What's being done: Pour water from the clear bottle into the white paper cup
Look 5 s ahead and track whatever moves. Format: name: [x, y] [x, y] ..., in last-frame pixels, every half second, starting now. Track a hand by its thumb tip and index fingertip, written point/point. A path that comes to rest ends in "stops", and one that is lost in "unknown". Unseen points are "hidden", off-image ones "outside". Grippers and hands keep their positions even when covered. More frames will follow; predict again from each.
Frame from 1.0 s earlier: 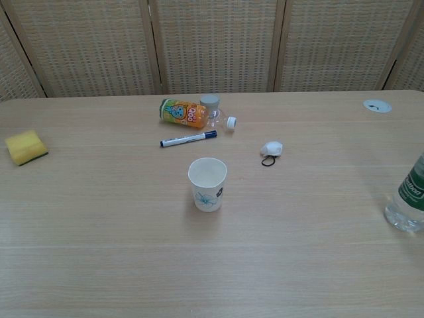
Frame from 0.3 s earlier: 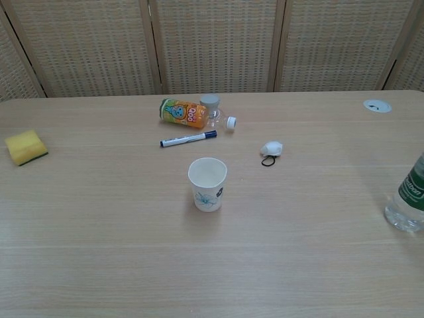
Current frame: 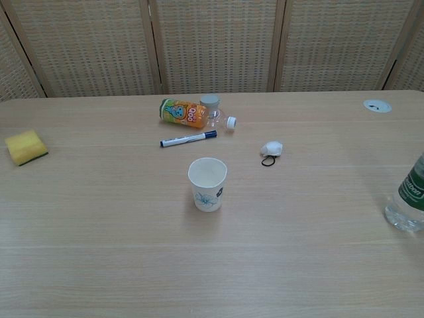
clear water bottle with green label: [421, 179] [421, 179] [419, 178] [413, 157] [382, 124] [337, 111] [291, 120] [273, 128] [272, 132] [273, 130] [275, 129]
five-fingered robot hand: outside [423, 199]/[405, 144] [412, 198]/[394, 143] [399, 176]/[390, 150] [369, 148]/[359, 126] [329, 137]/[321, 110] [290, 145]/[285, 116] [276, 153]/[268, 123] [278, 155]/[267, 125] [281, 154]/[267, 124] [282, 151]/[267, 123]

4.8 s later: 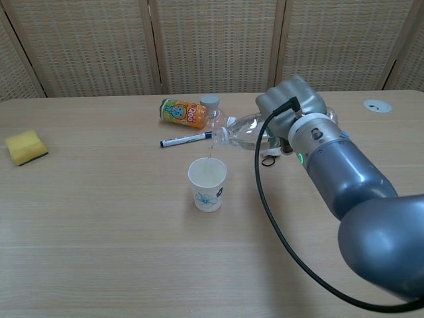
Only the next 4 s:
clear water bottle with green label: [275, 129] [274, 128] [271, 127] [270, 125] [306, 121] [347, 121] [350, 141] [347, 147] [346, 147]
five-fingered robot hand: [282, 152]/[268, 123] [282, 151]/[267, 123] [278, 150]/[265, 121] [271, 149]/[266, 120] [294, 143]/[293, 120] [323, 140]/[324, 124] [328, 159]/[327, 140] [329, 170]/[326, 128] [348, 172]/[343, 120]

